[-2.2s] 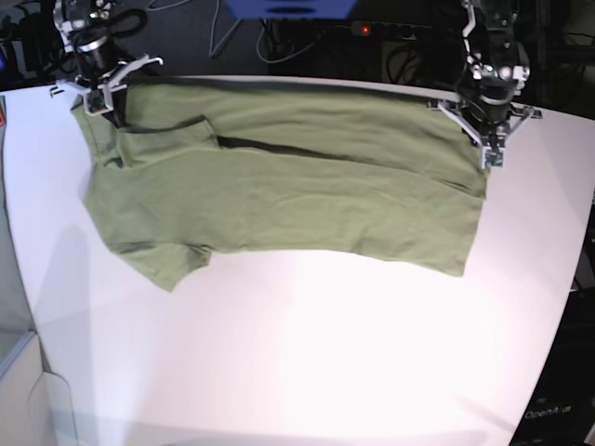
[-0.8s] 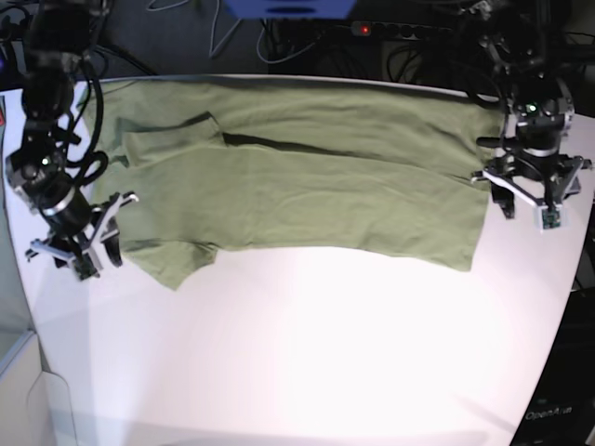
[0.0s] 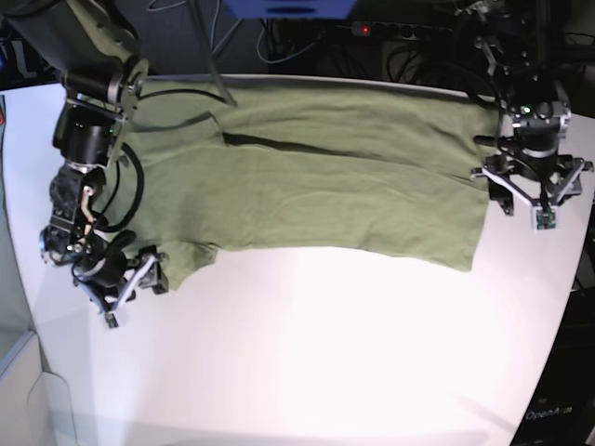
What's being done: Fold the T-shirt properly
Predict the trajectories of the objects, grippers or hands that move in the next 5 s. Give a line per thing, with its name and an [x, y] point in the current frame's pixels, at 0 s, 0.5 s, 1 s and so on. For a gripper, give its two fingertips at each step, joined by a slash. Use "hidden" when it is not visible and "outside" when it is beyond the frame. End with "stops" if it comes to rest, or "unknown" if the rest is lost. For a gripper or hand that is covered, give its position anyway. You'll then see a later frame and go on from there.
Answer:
robot's left gripper: [548, 211]/[511, 212] [549, 212]/[512, 213] [551, 224]/[515, 226] [533, 246]/[498, 249] [499, 268]/[466, 270] [480, 268]/[449, 269] [460, 270]/[458, 270] [466, 291]/[464, 291] [472, 289]/[469, 289] [468, 279]/[465, 279] [456, 266]/[454, 266]
robot's right gripper: [164, 294]/[136, 299] [176, 280]/[149, 283] [164, 278]/[162, 279] [159, 275]/[157, 276] [159, 275]/[157, 275] [159, 275]/[157, 275] [156, 274]/[154, 275] [155, 274]/[153, 274] [154, 274]/[153, 275] [144, 269]/[142, 269] [133, 250]/[132, 251]

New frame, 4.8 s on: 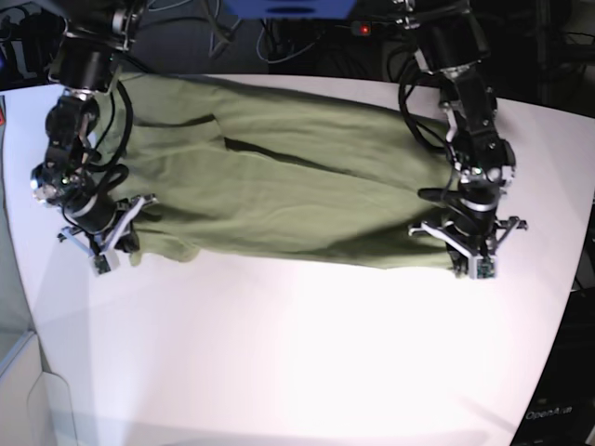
olive green T-shirt: [281, 177] [278, 170] [276, 159] [277, 149] [272, 139] [269, 132] stops
robot's left gripper: [460, 273]/[457, 273] [458, 253]/[455, 253] [459, 227]/[456, 227] [472, 228]/[469, 228] [449, 217]/[447, 217] [466, 198]/[464, 197] [464, 194]/[462, 193] [473, 189]/[444, 183] [471, 200]/[442, 195] [440, 178]/[440, 178] [446, 173]/[446, 173]
robot's right gripper: [138, 255]/[136, 255] [129, 241]/[127, 242] [137, 207]/[136, 208] [152, 169]/[150, 170] [107, 160]/[105, 160] [111, 141]/[109, 141] [118, 133]/[111, 134] [124, 130]/[101, 134] [74, 140]/[63, 140] [77, 140]/[73, 140] [100, 146]/[95, 147]

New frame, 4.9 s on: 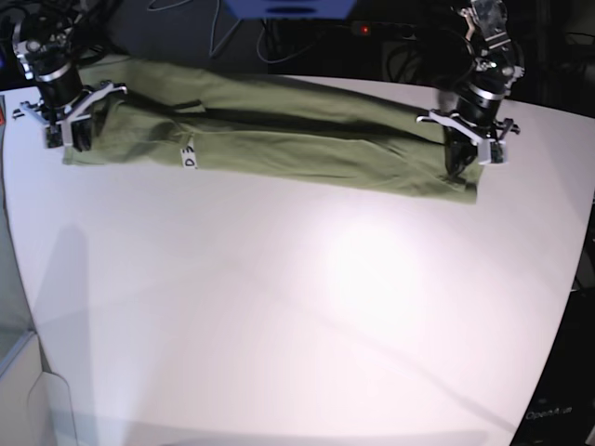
olive green T-shirt: [269, 129] [269, 128] [270, 128] [272, 128] [276, 133] [275, 146] [275, 154] stops
robot's left gripper: [446, 173]/[446, 173] [447, 170]/[446, 170] [447, 170]/[446, 170] [464, 165]/[464, 165] [466, 160]/[466, 160] [464, 167]/[463, 167] [472, 189]/[471, 189] [536, 163]/[500, 168] [553, 165]/[516, 168] [518, 176]/[481, 176] [501, 166]/[466, 167]
robot's right gripper: [87, 151]/[82, 152] [124, 120]/[120, 122] [121, 93]/[116, 95] [87, 142]/[82, 143] [104, 131]/[100, 131] [101, 164]/[97, 165] [104, 173]/[100, 174] stops

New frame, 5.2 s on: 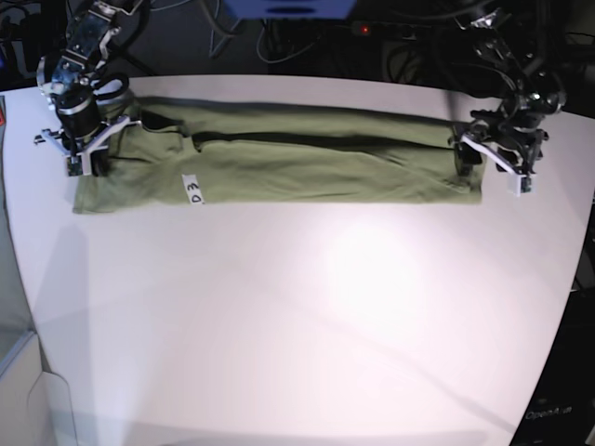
olive green T-shirt: [275, 154] [275, 154] [276, 155] [271, 156] [263, 157] [247, 158] [236, 158] [230, 158] stops
robot's left gripper: [490, 172]/[456, 172] [483, 174]/[448, 174] [465, 168]/[461, 168] [461, 170]/[457, 170] [437, 191]/[432, 190] [383, 197]/[378, 194] [338, 189]/[334, 186] [319, 171]/[315, 168] [341, 190]/[336, 188] [318, 181]/[313, 179] [314, 180]/[309, 179]

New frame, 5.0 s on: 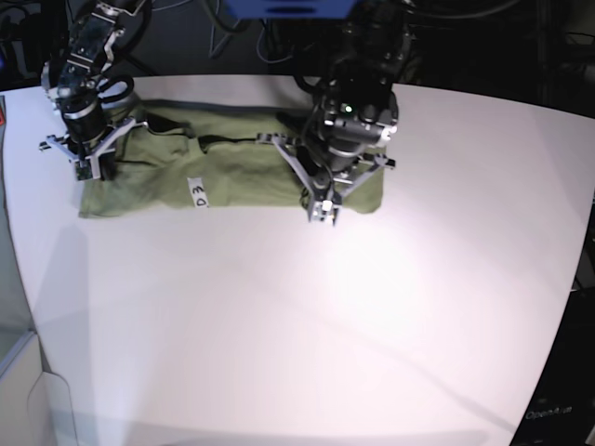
robot's left gripper: [314, 180]/[309, 179] [312, 183]/[272, 173] [310, 190]/[308, 190] [346, 174]/[345, 174] [342, 183]/[340, 183] [352, 180]/[351, 180] [357, 181]/[356, 181] stops
robot's right gripper: [113, 176]/[109, 177] [113, 176]/[109, 177] [113, 176]/[109, 177] [113, 177]/[109, 178] [103, 177]/[99, 177] [80, 191]/[75, 191] [96, 172]/[67, 173] [96, 175]/[57, 173] [108, 185]/[70, 182] [123, 173]/[86, 171] [119, 177]/[108, 176]

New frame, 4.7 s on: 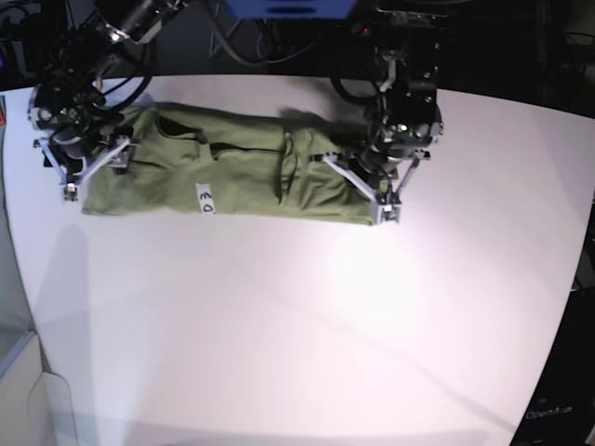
olive green T-shirt: [231, 164] [230, 167] [232, 170] [254, 171] [267, 174] [276, 178] [294, 194] [312, 190] [312, 190] [318, 189] [325, 186]
robot's left gripper: [357, 179]/[356, 179] [357, 179]/[356, 179] [357, 179]/[356, 179] [356, 179]/[355, 179] [354, 179]/[353, 179] [355, 178]/[354, 178] [354, 195]/[354, 195] [369, 183]/[368, 183] [376, 196]/[375, 196] [442, 178]/[441, 179] [432, 180]/[432, 180]
robot's right gripper: [123, 174]/[87, 171] [115, 177]/[111, 177] [107, 187]/[103, 188] [163, 194]/[160, 197] [240, 174]/[237, 177] [235, 208]/[232, 211] [285, 212]/[283, 216] [322, 214]/[320, 218] [322, 213]/[320, 217] [321, 213]/[320, 217] [335, 205]/[333, 209]

